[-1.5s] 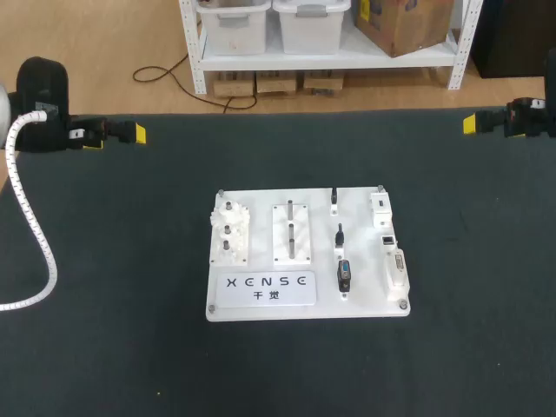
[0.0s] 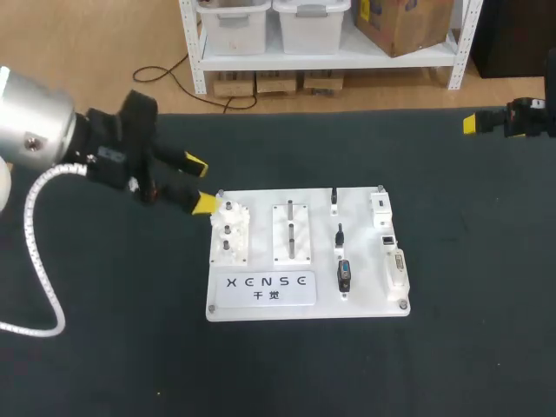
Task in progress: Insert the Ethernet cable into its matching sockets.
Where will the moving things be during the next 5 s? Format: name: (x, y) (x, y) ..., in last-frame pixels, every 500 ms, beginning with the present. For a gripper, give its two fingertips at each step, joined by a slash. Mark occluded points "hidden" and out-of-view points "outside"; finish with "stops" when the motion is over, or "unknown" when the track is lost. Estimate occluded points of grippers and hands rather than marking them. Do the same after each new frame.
robot's left gripper: (205, 172)/(215, 205) (244, 184)/(237, 228) (258, 204)/(258, 247) (264, 211)/(266, 253) stops
robot's right gripper: (468, 129)/(505, 132) (468, 129)/(505, 132) (468, 129)/(505, 132) (468, 129)/(505, 132) (455, 129)/(494, 133) (371, 150)/(415, 158) (325, 185)/(376, 192) (313, 224)/(368, 225) (316, 240)/(370, 236) (329, 241)/(354, 238) (338, 239)/(345, 238)

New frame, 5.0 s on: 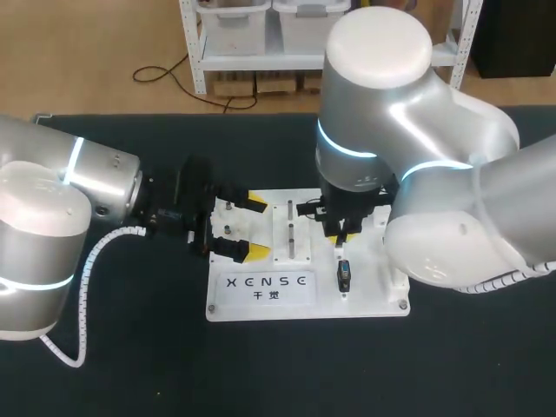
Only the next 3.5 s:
black Ethernet cable plug: (341, 237) (354, 226) (384, 228) (390, 226) (391, 228) (392, 229) stops
robot's right gripper: (338, 239)/(345, 238) (349, 228)/(356, 228) (380, 230)/(387, 229) (386, 228)/(394, 228) (388, 230)/(395, 230) stops

